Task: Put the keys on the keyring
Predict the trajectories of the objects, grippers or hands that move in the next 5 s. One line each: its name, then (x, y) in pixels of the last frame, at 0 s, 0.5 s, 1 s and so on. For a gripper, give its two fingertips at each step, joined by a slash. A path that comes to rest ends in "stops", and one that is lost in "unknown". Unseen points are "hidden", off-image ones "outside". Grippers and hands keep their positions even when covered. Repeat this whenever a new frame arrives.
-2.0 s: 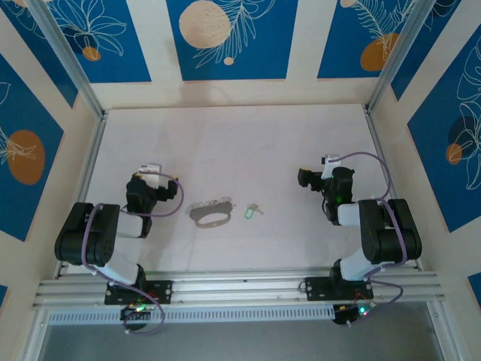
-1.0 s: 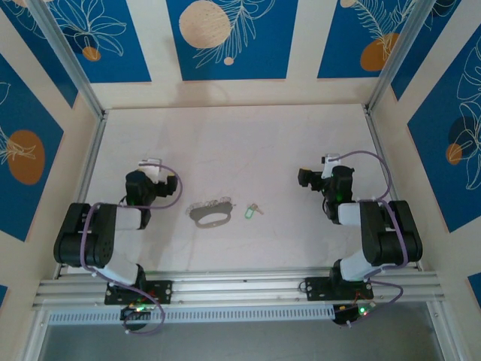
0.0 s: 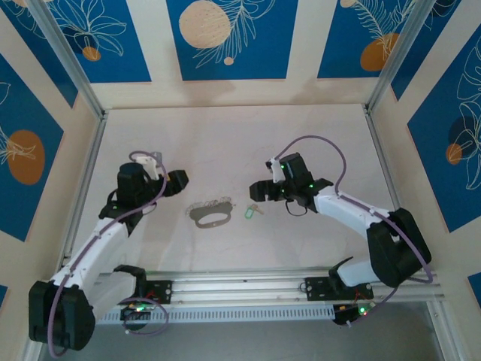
robot's left gripper: (173, 177)/(187, 174) (186, 211)/(199, 206) (192, 213)/(204, 208) (196, 206)/(209, 201) (194, 199)/(208, 195) stops
robot's right gripper: (252, 191)/(269, 188) (243, 199)/(255, 198) (235, 202)/(244, 200) (234, 204)/(240, 203) (235, 205)/(239, 204) (237, 199)/(244, 199) (230, 197)/(237, 196) (231, 208)/(236, 207) (233, 196)/(238, 195) (230, 199)/(235, 198) (232, 208)/(237, 207)

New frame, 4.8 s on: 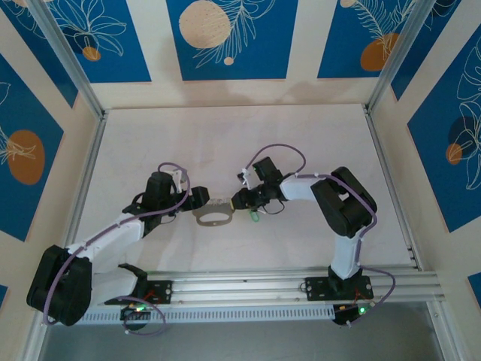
metal key holder plate with rings: (213, 211) (213, 211) (213, 211) (212, 211) (212, 211) (212, 211) (212, 211) (212, 211) (213, 210) (213, 207) (225, 188)
robot's left gripper: (193, 197)/(208, 194) (193, 196)/(208, 193) (193, 196)/(209, 193) (194, 196)/(209, 193) (195, 197)/(210, 193) (196, 196)/(211, 192) (196, 195)/(211, 192) (196, 196)/(212, 192) (196, 196)/(212, 192) (196, 193)/(213, 188) (192, 178)/(209, 175)
robot's right gripper: (231, 206)/(236, 205) (232, 208)/(238, 207) (235, 209)/(240, 208) (235, 207)/(239, 206) (233, 204)/(238, 202) (233, 206)/(238, 203) (232, 208)/(237, 205) (234, 206)/(238, 204) (235, 205)/(237, 204) (237, 201)/(237, 201) (233, 179)/(233, 178)

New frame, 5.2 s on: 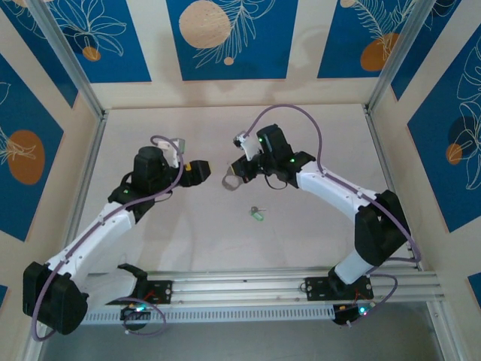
metal key holder plate with rings: (234, 176) (223, 163) (233, 155) (244, 149) (253, 151) (243, 151) (237, 150) (244, 150) (250, 153) (242, 154) (247, 153)
robot's left gripper: (194, 167)/(210, 166) (201, 142)/(216, 143) (214, 135)/(224, 135) (231, 124)/(236, 124) (233, 122)/(237, 122) (236, 126)/(239, 127) (239, 129)/(241, 130) (242, 130)/(242, 130) (243, 134)/(243, 134) (244, 136)/(244, 136) (247, 135)/(247, 136)
robot's right gripper: (232, 166)/(232, 166) (238, 150)/(238, 149) (248, 139)/(248, 139) (251, 132)/(251, 132) (248, 132)/(248, 132) (244, 131)/(244, 131) (243, 131)/(243, 131) (244, 131)/(245, 130) (265, 129)/(268, 125) (259, 135)/(261, 130) (253, 136)/(254, 132)

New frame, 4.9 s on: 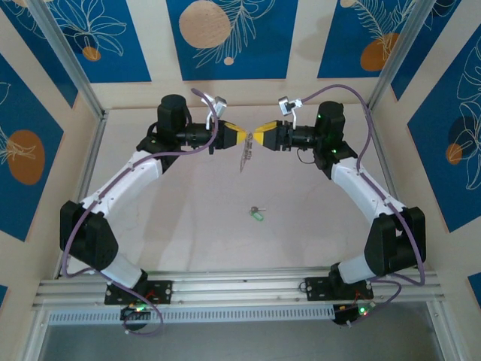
metal key holder plate with rings: (247, 152) (251, 156) (247, 159) stops

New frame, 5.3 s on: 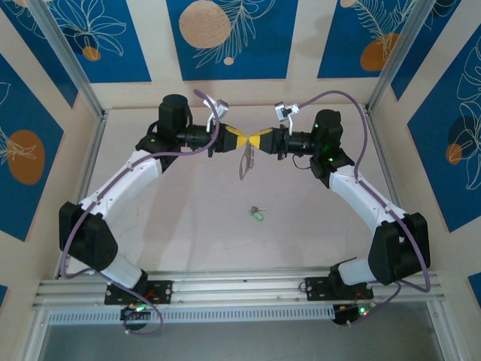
metal key holder plate with rings: (247, 159) (250, 150) (249, 140) (250, 136) (250, 137) (250, 137) (250, 138) (251, 143) (253, 148) (255, 153) (254, 153)
robot's left gripper: (247, 140)/(247, 140) (241, 128)/(244, 132) (237, 114)/(242, 118) (242, 112)/(245, 115) (244, 112)/(247, 114) (247, 113)/(249, 115) (250, 113)/(250, 113) (254, 123)/(254, 123) (255, 132)/(255, 132) stops
robot's right gripper: (249, 139)/(249, 139) (252, 130)/(252, 129) (256, 117)/(256, 117) (254, 112)/(254, 112) (253, 113)/(253, 113) (252, 113)/(252, 113) (252, 114)/(252, 114) (271, 117)/(274, 114) (272, 137)/(273, 132) (264, 139)/(265, 135) (263, 135)/(264, 131)

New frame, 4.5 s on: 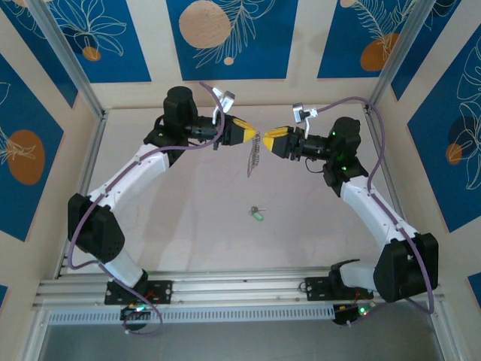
metal key holder plate with rings: (255, 153) (254, 153) (254, 153) (254, 153) (264, 144) (260, 140) (256, 137) (253, 137) (257, 141) (258, 147) (256, 153)
robot's left gripper: (255, 133)/(255, 133) (255, 132)/(255, 132) (255, 132)/(255, 132) (255, 131)/(255, 131) (245, 120)/(249, 124) (248, 114)/(251, 116) (251, 112)/(253, 115) (254, 112)/(255, 113) (257, 118)/(257, 118) (258, 126)/(258, 126) (256, 135)/(256, 135)
robot's right gripper: (264, 139)/(265, 135) (263, 135)/(264, 131) (258, 132)/(259, 129) (257, 130)/(257, 130) (266, 123)/(267, 123) (263, 114)/(263, 114) (259, 112)/(259, 112) (258, 112)/(258, 112) (269, 111)/(269, 109) (272, 130)/(273, 125) (264, 137)/(265, 133)

